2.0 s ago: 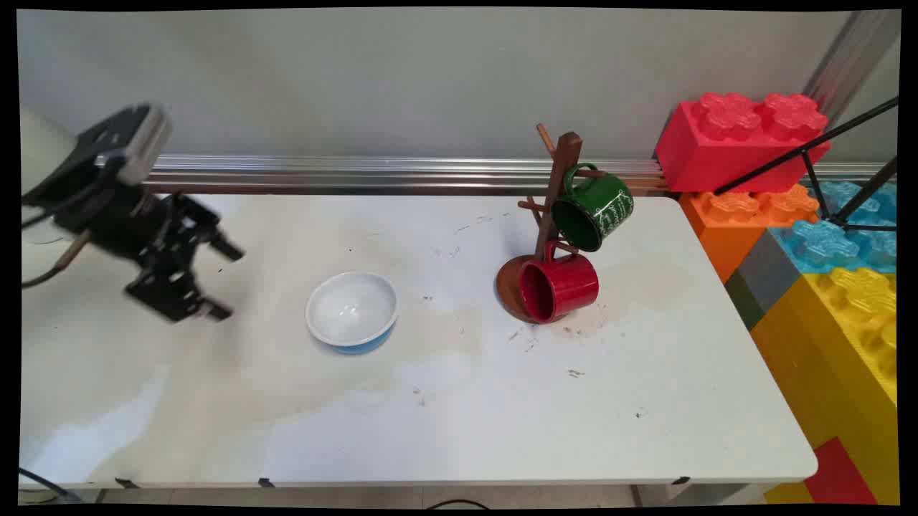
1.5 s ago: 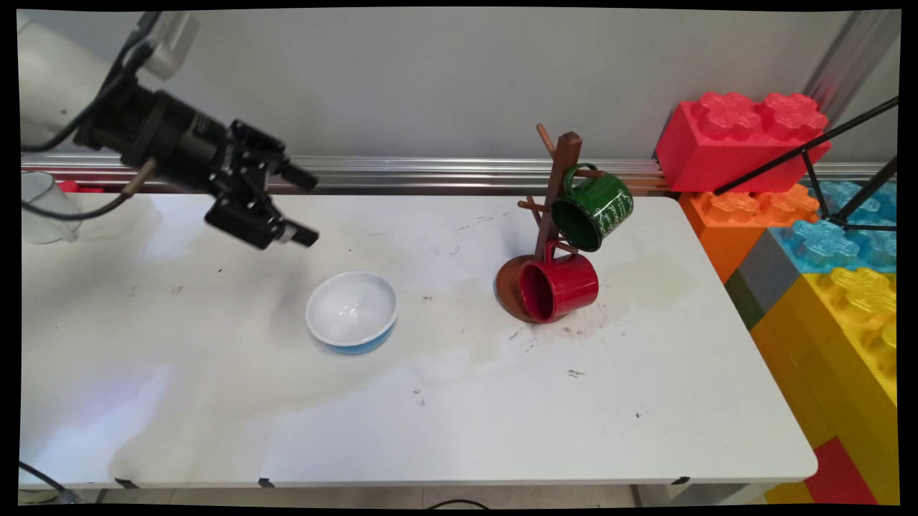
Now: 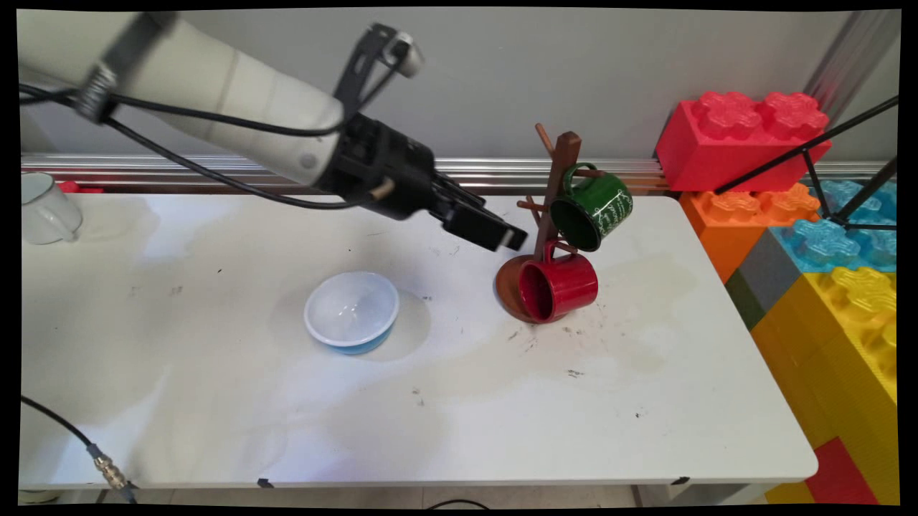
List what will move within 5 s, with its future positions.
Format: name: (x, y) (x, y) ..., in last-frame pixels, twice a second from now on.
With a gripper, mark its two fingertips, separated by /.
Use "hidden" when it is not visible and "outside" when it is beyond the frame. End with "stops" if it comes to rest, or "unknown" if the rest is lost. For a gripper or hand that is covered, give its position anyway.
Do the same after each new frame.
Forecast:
robot gripper: (483, 205)/(522, 241) (526, 221)/(562, 256) (560, 229)/(594, 261) (580, 224)/(615, 252) (593, 219)/(629, 243) (597, 216)/(633, 239) (600, 213)/(637, 235) (603, 210)/(642, 230) (607, 206)/(647, 224) (610, 205)/(647, 220) (611, 212)/(633, 221)

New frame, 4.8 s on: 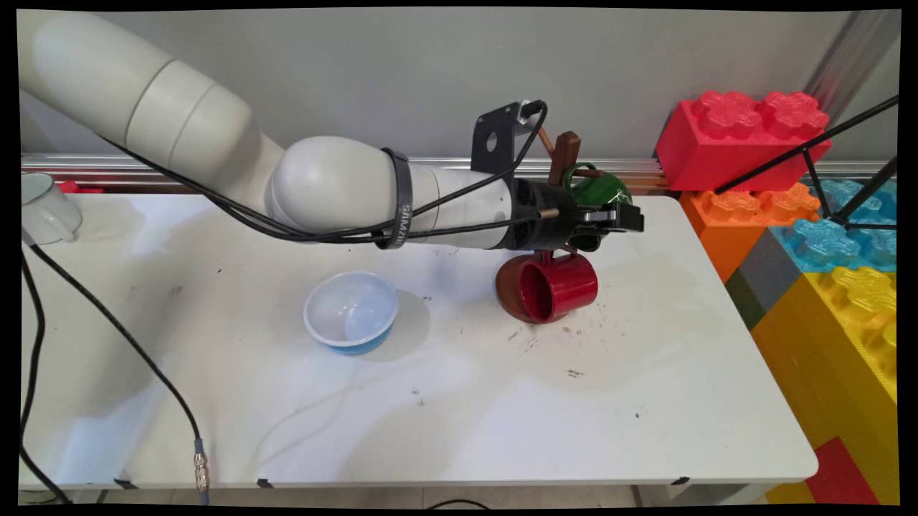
green mug with white lettering: (592, 209) (600, 206) (600, 206) (614, 197) (633, 198) (633, 211) (630, 226) (614, 238) (575, 249) (532, 263) (495, 272)
robot gripper: (610, 206)/(643, 219) (612, 219)/(621, 224) (612, 219)/(621, 224) (627, 210)/(636, 213) (647, 211)/(657, 213) (643, 227)/(653, 231) (634, 245)/(644, 250) (614, 263)/(623, 269) (573, 274)/(580, 281) (529, 286)/(533, 293) (490, 296)/(492, 303)

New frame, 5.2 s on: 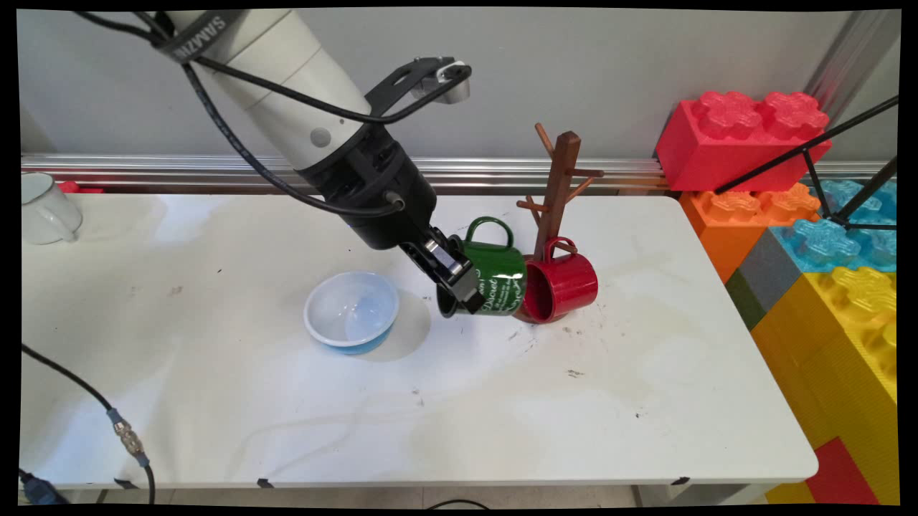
green mug with white lettering: (482, 274) (459, 275) (436, 267) (401, 246) (369, 219) (362, 205) (365, 203) (368, 218) (370, 237) (369, 243) (367, 245)
robot gripper: (476, 298)/(478, 305) (453, 298)/(455, 305) (432, 288)/(432, 295) (397, 265)/(395, 270) (366, 236)/(363, 240) (353, 221)/(350, 224) (351, 219)/(348, 222) (354, 234)/(351, 237) (356, 253)/(353, 257) (356, 259)/(353, 263) (356, 261)/(353, 265)

